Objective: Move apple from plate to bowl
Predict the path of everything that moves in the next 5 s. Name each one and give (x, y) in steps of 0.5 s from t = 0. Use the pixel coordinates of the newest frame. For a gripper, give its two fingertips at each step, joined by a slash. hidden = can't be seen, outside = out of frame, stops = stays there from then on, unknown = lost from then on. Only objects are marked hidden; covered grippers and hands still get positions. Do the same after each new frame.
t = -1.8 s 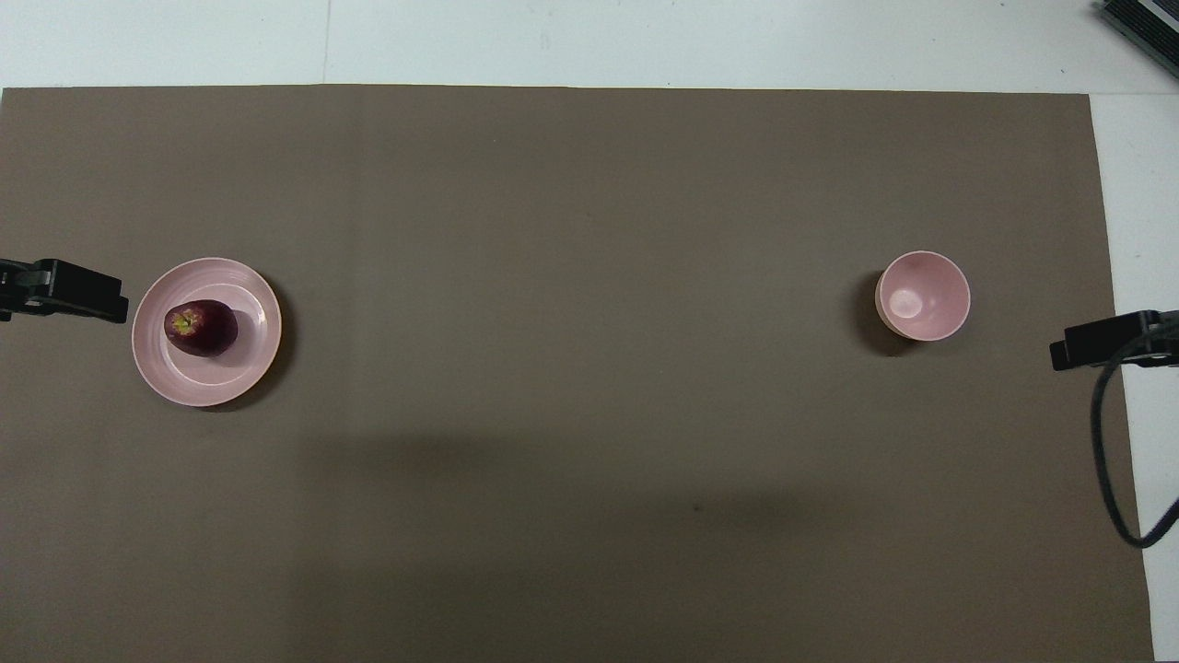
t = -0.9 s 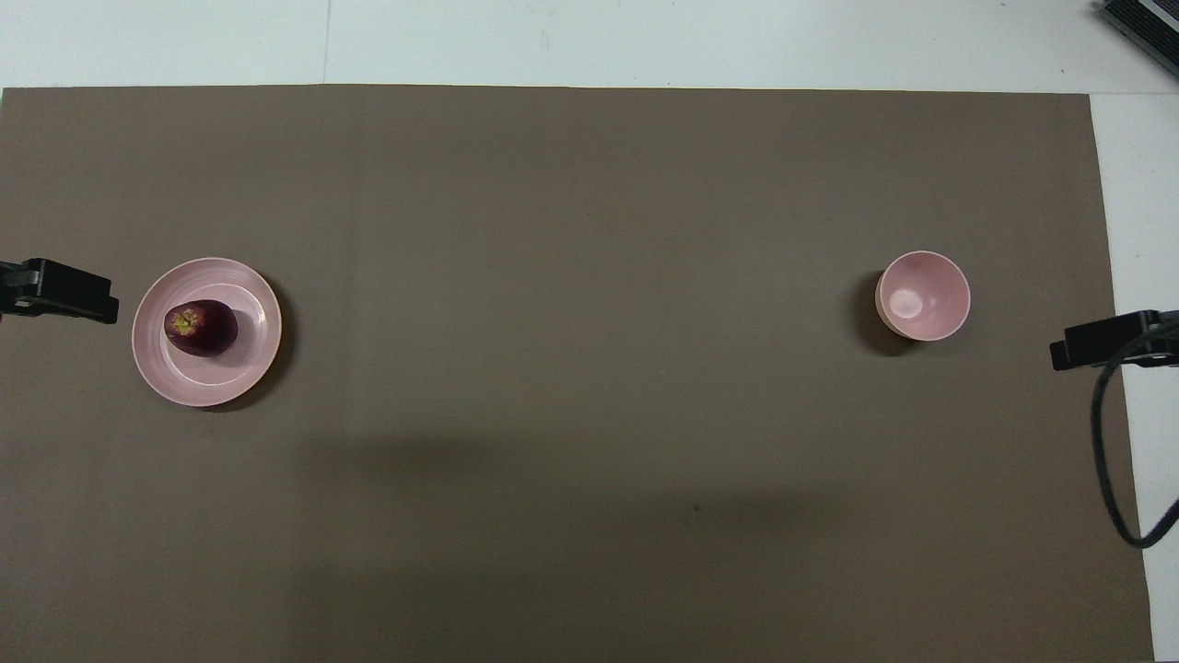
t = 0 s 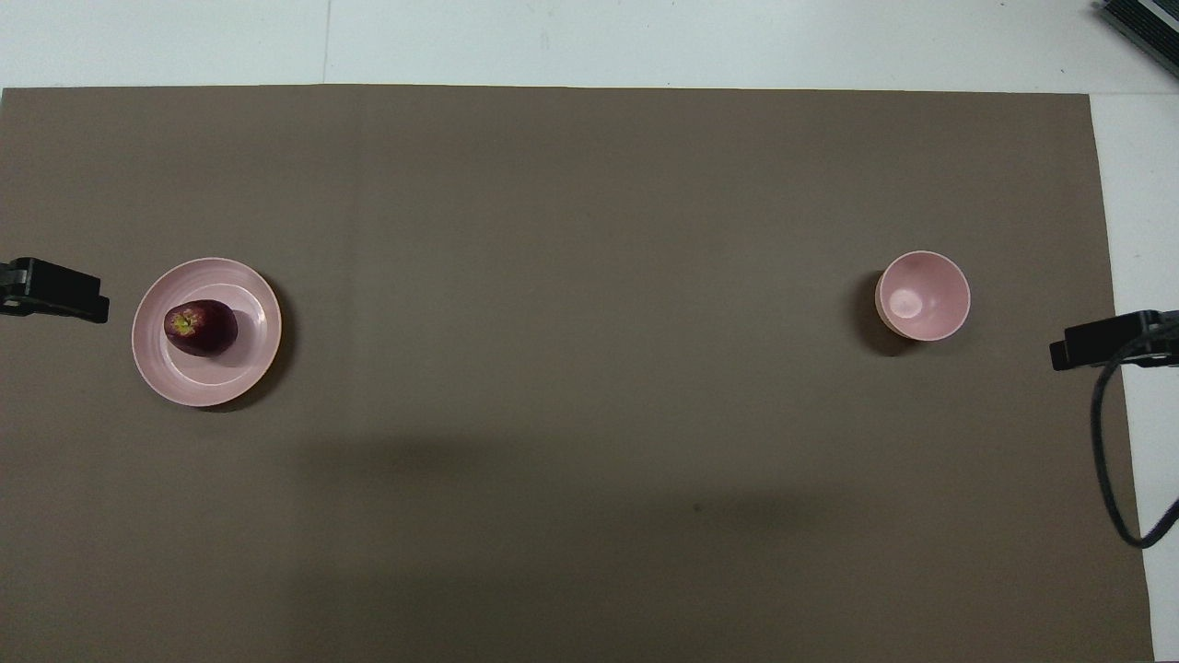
dark red apple: (201, 328) (201, 328) (201, 328) (201, 328) (201, 328) (198, 327) (204, 308) (244, 289) (342, 288) (453, 312) (548, 323)
robot's left gripper: (92, 308)/outside (71, 305)/outside (129, 332)/(49, 313) (207, 335)/(141, 316) (233, 331)/(171, 312) (232, 331)/(182, 317) (237, 303)/(180, 299) (268, 267)/(210, 277) (372, 266)/(318, 288) (491, 291)/(447, 342) (572, 285)/(543, 359)
robot's right gripper: (1167, 355)/(1061, 357) (1168, 355)/(1061, 357) outside/(1072, 343) (1114, 330)/(1010, 339) (1105, 332)/(1004, 345) (1107, 334)/(1007, 349) (1086, 334)/(989, 350) (1033, 336)/(961, 355) (961, 311)/(910, 322) (813, 275)/(782, 261) (728, 281)/(715, 246)

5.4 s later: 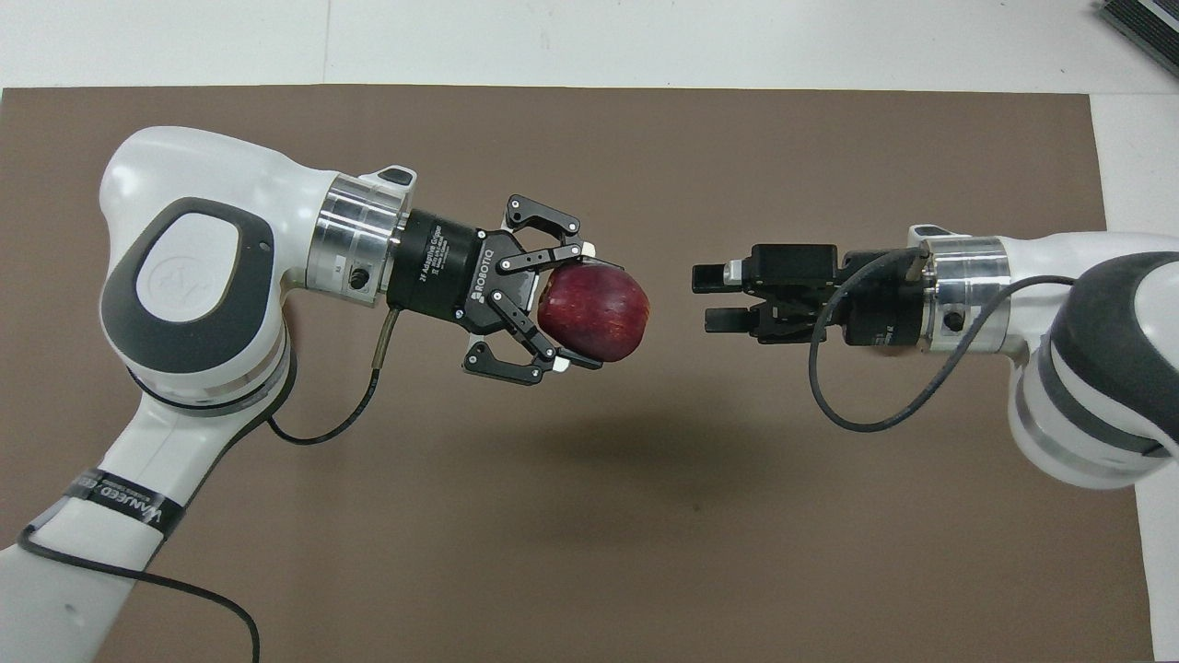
dark red apple: (593, 311) (655, 321) (697, 321) (712, 323) (776, 322) (892, 324) (949, 294) (950, 282) (935, 285) (922, 289) (918, 291)
robot's left gripper: (614, 276)/(595, 356) (673, 290)/(663, 367) (718, 280)/(718, 359) (724, 283)/(724, 361) (692, 264)/(688, 365) (648, 289)/(624, 382) (537, 263)/(505, 343) (423, 239)/(366, 295) (312, 226)/(228, 244) (235, 237)/(146, 236) (173, 246)/(74, 245)
robot's right gripper: (706, 316)/(694, 278) (699, 330)/(695, 280) (695, 334)/(690, 285) (691, 334)/(686, 293) (745, 336)/(737, 299) (889, 338)/(865, 316) (975, 294)/(922, 292) (997, 275)/(937, 288) (974, 273)/(917, 286) (958, 279)/(904, 290) (948, 284)/(895, 293)

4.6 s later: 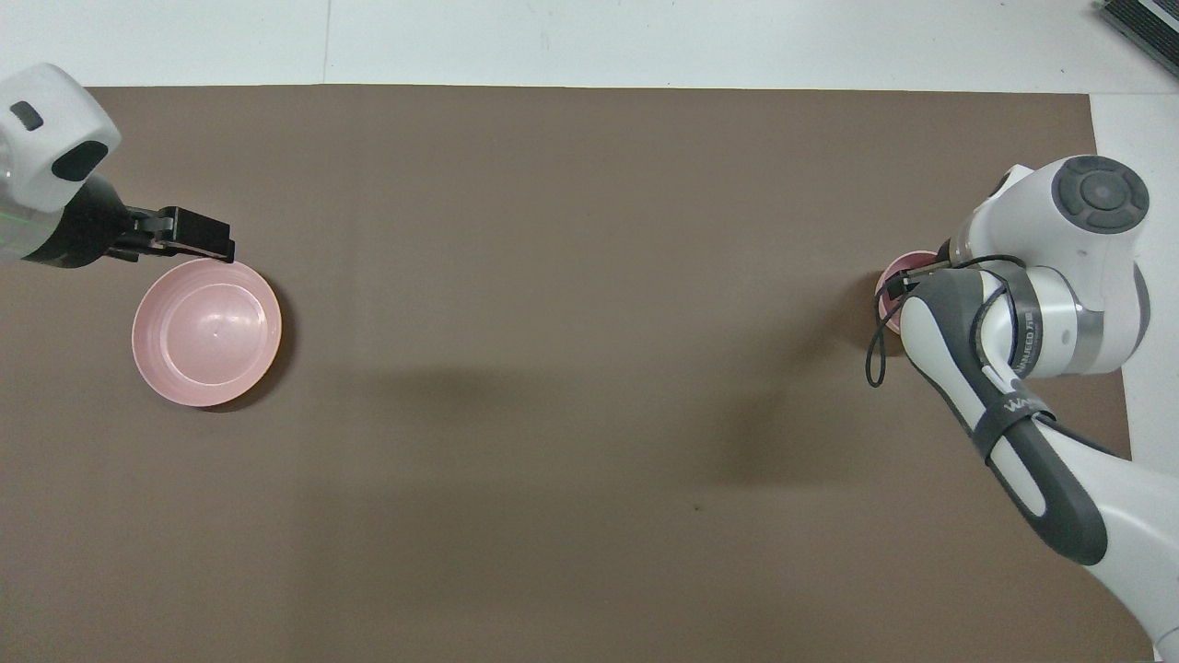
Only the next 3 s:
robot's left gripper: (223, 251)/(132, 250) (174, 244)/(74, 241) (164, 272)/(59, 268) (168, 298)/(64, 292) (143, 324)/(33, 319) (72, 321)/outside (73, 321)/outside
robot's right gripper: (956, 280)/(902, 291) (947, 285)/(894, 294) (954, 282)/(887, 293) (967, 271)/(896, 274) (1044, 310)/(957, 311) (1141, 372)/(1039, 372) (1151, 379)/(1050, 379)

